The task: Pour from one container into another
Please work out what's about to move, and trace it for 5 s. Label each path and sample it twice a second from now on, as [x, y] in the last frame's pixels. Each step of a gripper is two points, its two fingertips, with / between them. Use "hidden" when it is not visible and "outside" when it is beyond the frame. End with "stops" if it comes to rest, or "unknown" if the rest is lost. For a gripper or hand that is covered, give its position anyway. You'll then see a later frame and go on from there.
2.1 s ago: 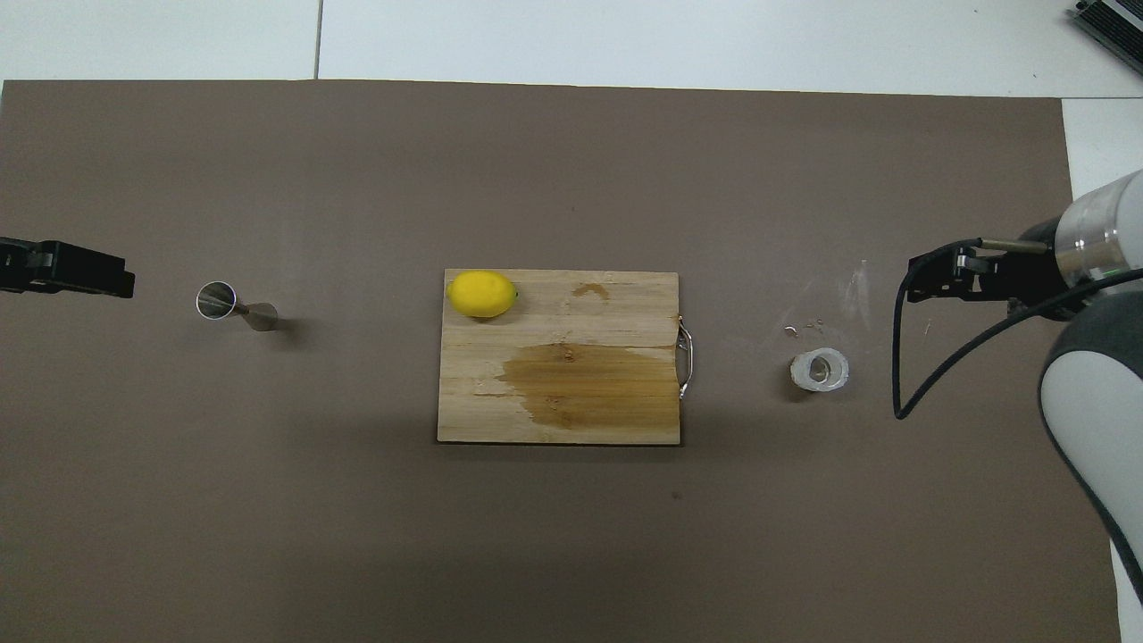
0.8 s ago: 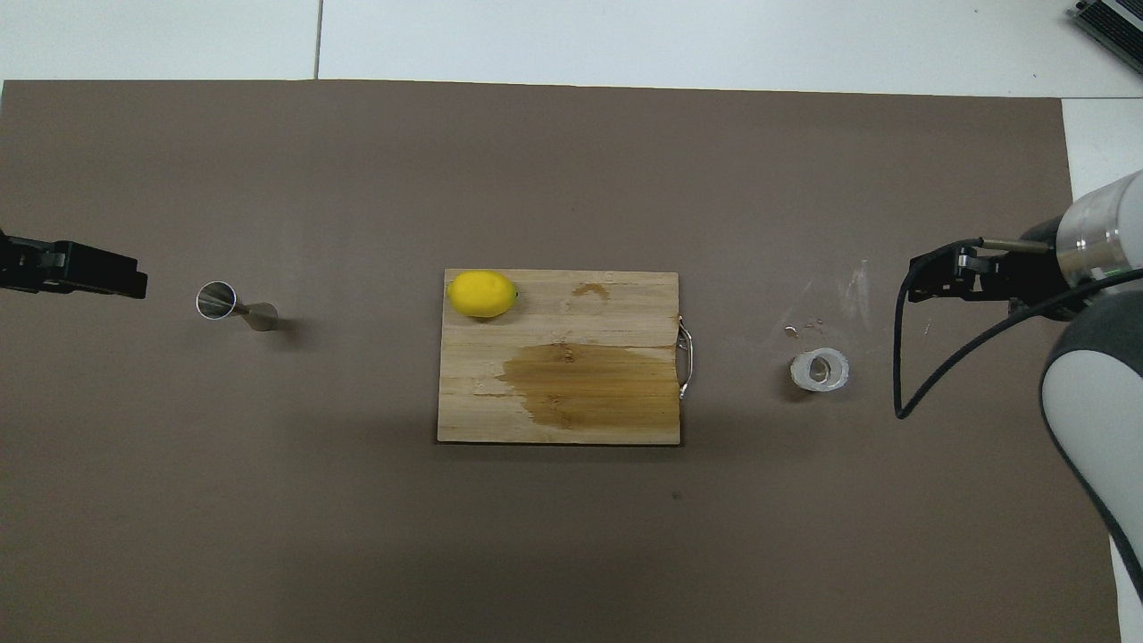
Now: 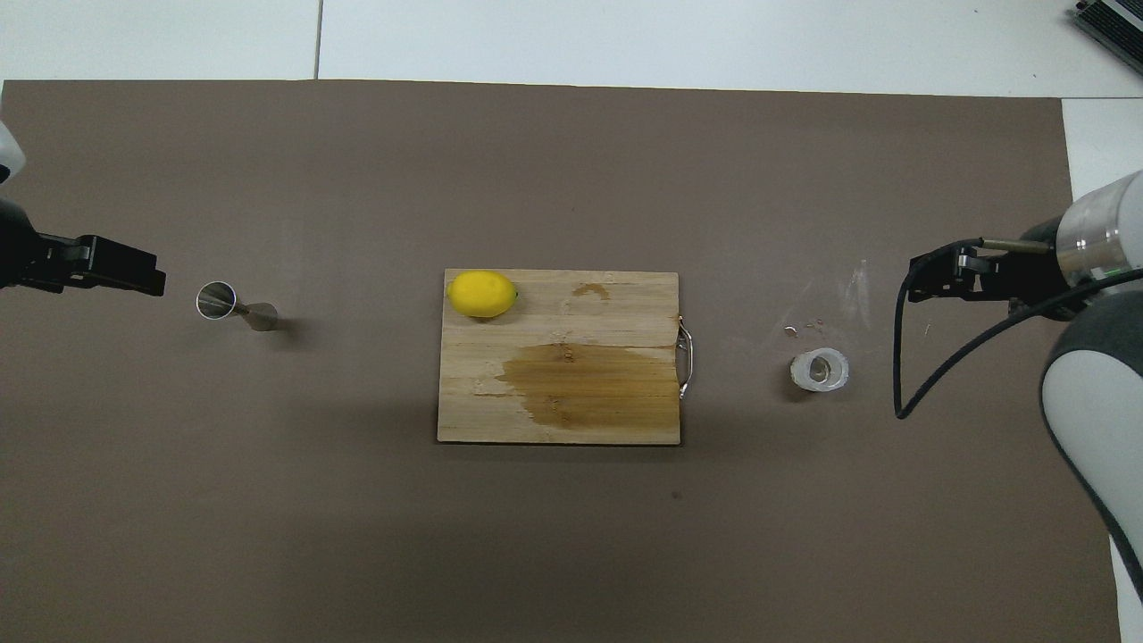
robot's left gripper: [152, 281]/[55, 280] [148, 265]/[73, 301] [136, 248]/[96, 319] [123, 247]/[105, 323] [145, 257]/[138, 327] [174, 274]/[171, 340] [195, 281]/[197, 346] [209, 274]/[214, 339] [218, 268]/[223, 334] stops

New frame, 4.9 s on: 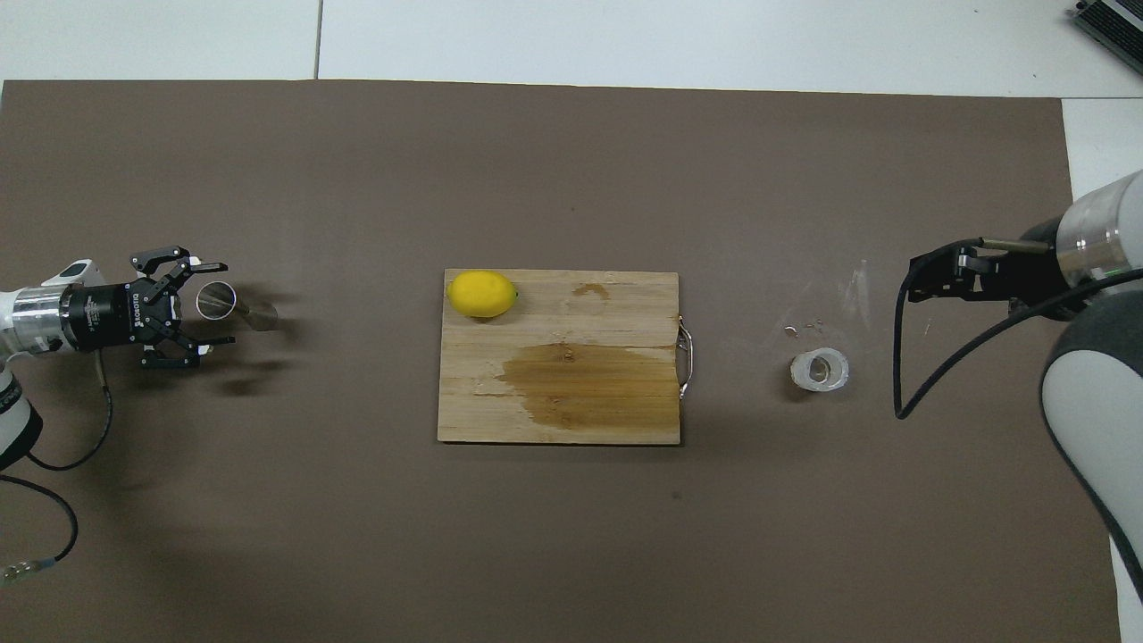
metal jigger: [234, 307] [234, 307] [234, 307] [234, 307] [235, 304] [240, 286] [270, 261] [345, 246] [422, 258] [501, 293] [552, 329]
robot's left gripper: [219, 270]/[226, 336] [226, 274]/[232, 331] [233, 281]/[237, 322] [233, 284]/[237, 319] [232, 284]/[236, 315] [237, 262]/[241, 294] [266, 230]/[269, 264] [351, 214]/[356, 248] [427, 231]/[435, 265] [507, 262]/[518, 296] [565, 310]/[579, 342]

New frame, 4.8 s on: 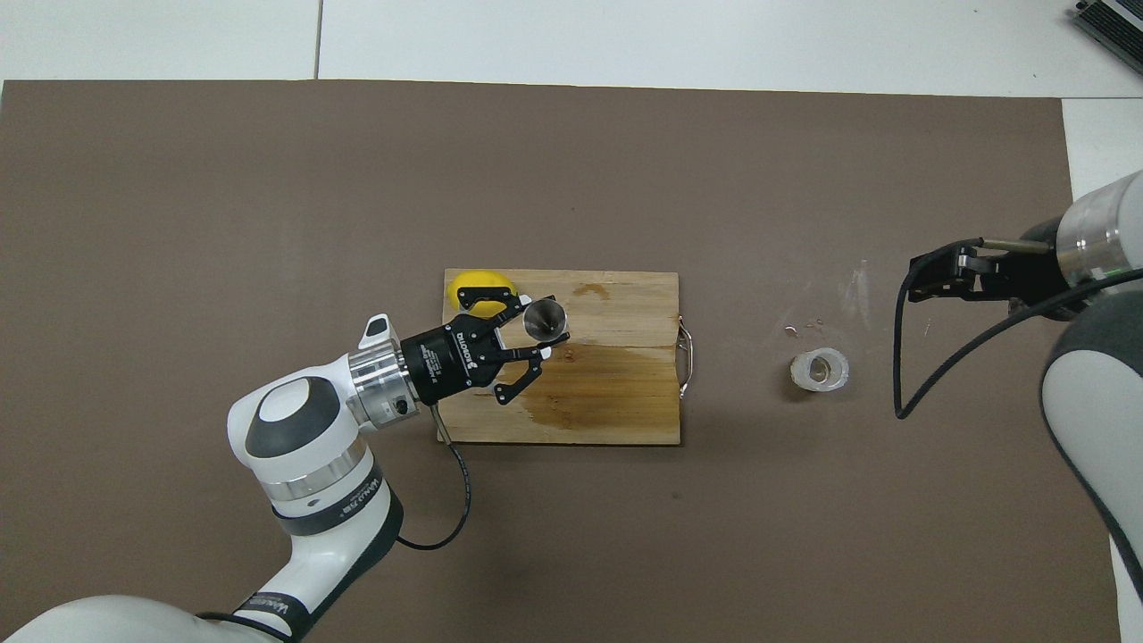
metal jigger: [546, 323] [562, 341] [572, 353] [577, 361] stops
robot's left gripper: [552, 300]/[565, 332] [566, 320]/[580, 350] [577, 333]/[589, 363] [582, 339]/[595, 369] [580, 339]/[594, 373] [565, 323]/[591, 387] [557, 320]/[583, 384] [546, 328]/[562, 397] [514, 315]/[519, 387] [444, 290]/[431, 364] [341, 263]/[305, 333]

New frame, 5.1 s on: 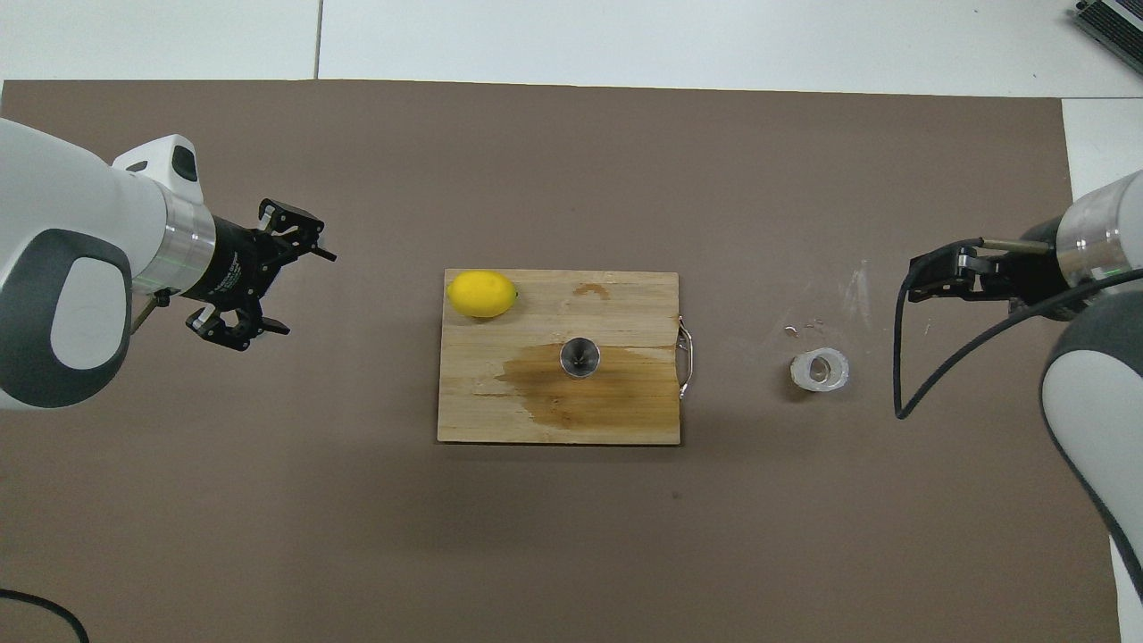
small translucent cup: [820, 370] [820, 370] [820, 370] [820, 370] [820, 370] [820, 370] [820, 370] [820, 370] [817, 368] [790, 350] [728, 335]
robot's left gripper: [324, 256]/[281, 323] [246, 227]/[182, 274] [182, 201]/[96, 217] [176, 234]/[83, 238] [147, 238]/[46, 243] [131, 238]/[30, 245] [124, 238]/[22, 246] [119, 243]/[17, 252] [124, 244]/[22, 252] [120, 244]/[18, 253] [114, 247]/[12, 256]
robot's right gripper: [1008, 308]/[915, 292] [1008, 308]/[915, 292] [1008, 308]/[915, 292] [966, 297]/[884, 312] [904, 306]/[863, 364] [867, 324]/[854, 386] [835, 343]/[828, 404] [820, 342]/[816, 402] [814, 355]/[811, 389] [792, 339]/[789, 374] [724, 319]/[718, 357]

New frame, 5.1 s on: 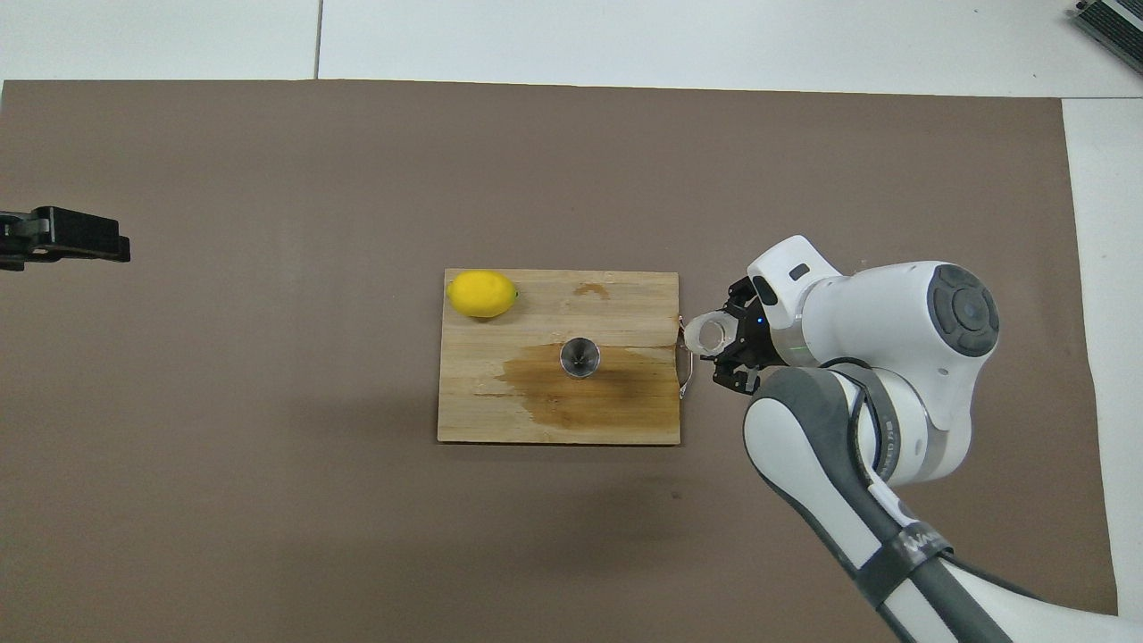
small translucent cup: [711, 332] [695, 322] [667, 320] hidden hidden hidden [625, 317] [616, 320] [620, 324] [621, 335] [623, 343]
robot's left gripper: [115, 247]/[12, 256] [117, 283]/[15, 287] stops
robot's right gripper: [710, 320]/[704, 357] [697, 307]/[689, 346] [672, 303]/[666, 344] [645, 294]/[641, 335] [640, 299]/[641, 341] [641, 301]/[643, 342] [624, 295]/[629, 337] [612, 295]/[616, 336] [621, 293]/[626, 334] [619, 314]/[625, 354] [626, 314]/[632, 353]

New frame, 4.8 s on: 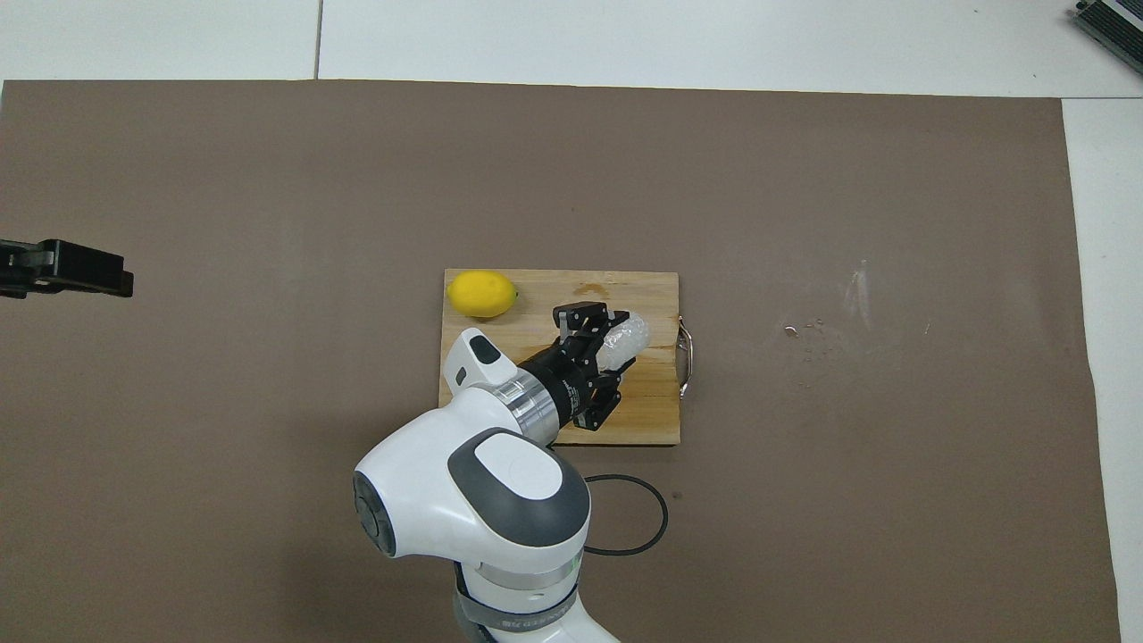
robot's right gripper: [622, 315]/[628, 354] [624, 322]/[630, 359] [624, 320]/[630, 355] [620, 317]/[627, 352] [613, 317]/[622, 352] [613, 315]/[624, 350] [613, 314]/[624, 349] [617, 304]/[629, 340] [613, 306]/[620, 344] [659, 306]/[655, 347] [728, 321]/[718, 358]

